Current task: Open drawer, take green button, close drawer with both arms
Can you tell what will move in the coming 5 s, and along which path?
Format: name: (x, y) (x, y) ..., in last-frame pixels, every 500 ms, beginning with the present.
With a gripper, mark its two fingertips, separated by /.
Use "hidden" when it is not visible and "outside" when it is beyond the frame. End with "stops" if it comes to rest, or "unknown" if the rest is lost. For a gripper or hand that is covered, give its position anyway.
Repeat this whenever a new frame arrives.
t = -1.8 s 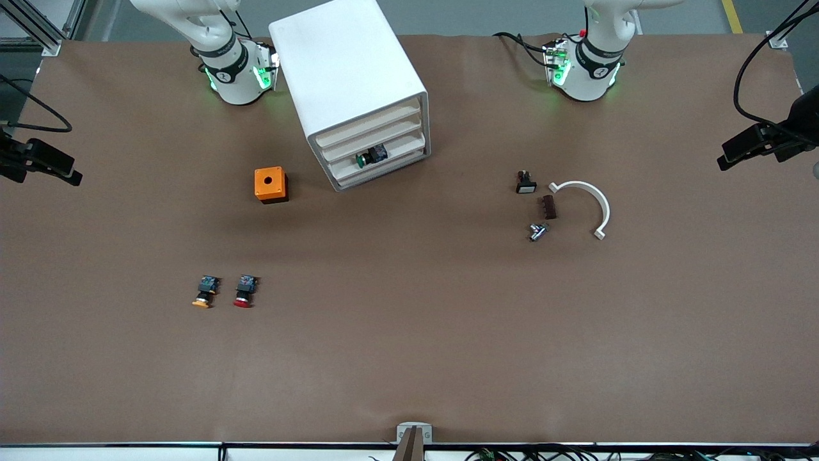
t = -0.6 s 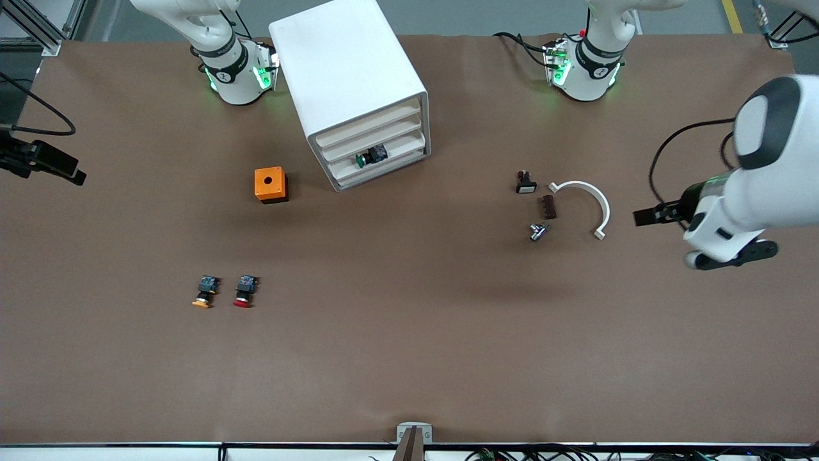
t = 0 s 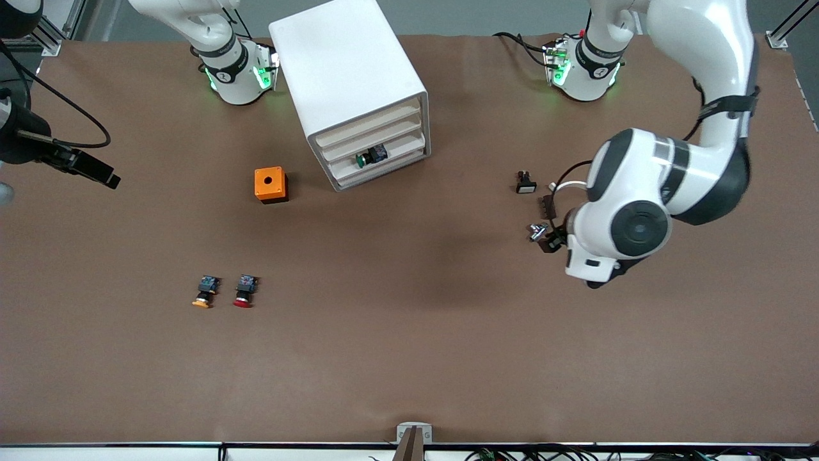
green button: (371, 156) (371, 156) (371, 156) (371, 156) (371, 156) (371, 156) (371, 156) (382, 178) (387, 189) stops
white drawer: (370, 145) (370, 145) (370, 145) (370, 145) (370, 145) (370, 145) (370, 145) (379, 159) (384, 169) stops
robot's left gripper: (548, 237)/(583, 213) (487, 222)/(508, 189) (450, 202)/(456, 171) (417, 196)/(411, 171) (406, 182)/(400, 161) (403, 166)/(397, 148) (396, 153)/(395, 149) (407, 173)/(405, 169) (416, 193)/(413, 181) (454, 231)/(445, 203) (509, 258)/(500, 225)
robot's right gripper: (72, 168)/(116, 183) (127, 163)/(166, 185) (171, 162)/(204, 189) (241, 156)/(269, 188) (287, 156)/(310, 191) (325, 153)/(347, 188) (355, 150)/(375, 184) (361, 156)/(380, 189) (372, 175)/(389, 206) (382, 179)/(400, 208) (387, 175)/(405, 201)

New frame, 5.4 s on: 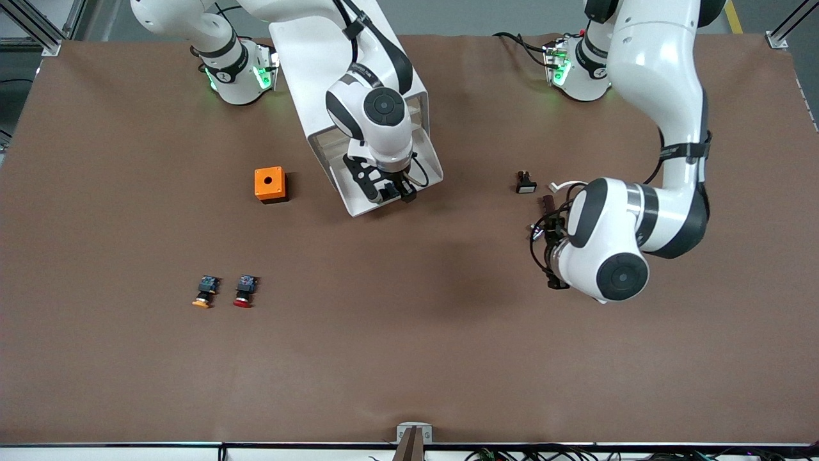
green button: (388, 190) (388, 190) (388, 191) (369, 214) (330, 240) (298, 261) (288, 275) (284, 284) stops
white drawer: (384, 169) (384, 169) (384, 169) (384, 169) (384, 169) (384, 169) (382, 166) (374, 152) (370, 145) stops
robot's left gripper: (544, 267)/(541, 229) (595, 274)/(603, 232) (619, 273)/(642, 235) (584, 270)/(618, 243) (486, 281)/(519, 263) (423, 254)/(455, 243) (390, 221)/(421, 210) (368, 190)/(398, 180) (358, 175)/(389, 166) (369, 197)/(399, 184) (465, 261)/(499, 243)
robot's right gripper: (389, 175)/(405, 197) (392, 181)/(401, 194) (390, 184)/(400, 195) (364, 212)/(377, 220) (323, 239)/(338, 242) (287, 259)/(303, 260) (279, 272)/(294, 272) (275, 278)/(289, 278) (271, 280)/(289, 280) (226, 277)/(262, 282) (169, 261)/(211, 267)

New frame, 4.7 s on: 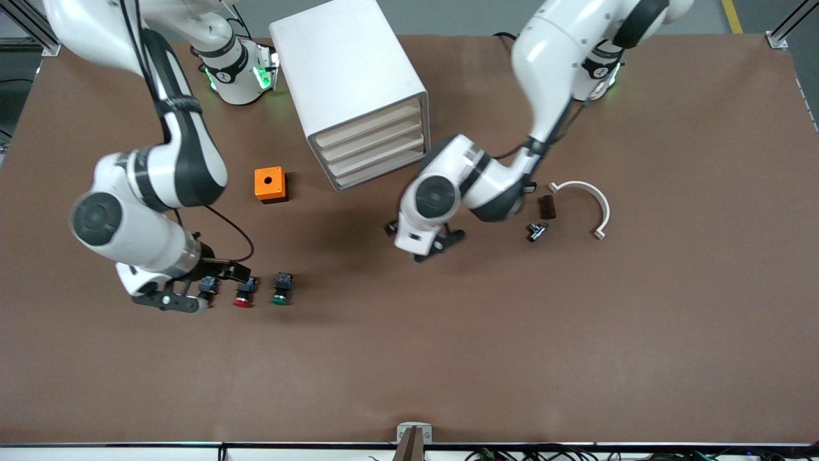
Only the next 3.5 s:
robot's left gripper: (393, 224)/(424, 209) (499, 264)/(536, 246) (612, 280)/(654, 262) (664, 258)/(710, 243) (697, 213)/(749, 201) (695, 182)/(747, 171) (691, 179)/(744, 169) (679, 161)/(731, 154)
robot's right gripper: (208, 274)/(246, 280) (151, 253)/(196, 259) (108, 212)/(158, 219) (87, 196)/(140, 204) (33, 153)/(86, 166) (12, 155)/(63, 172) (14, 161)/(65, 177) (8, 161)/(59, 176)

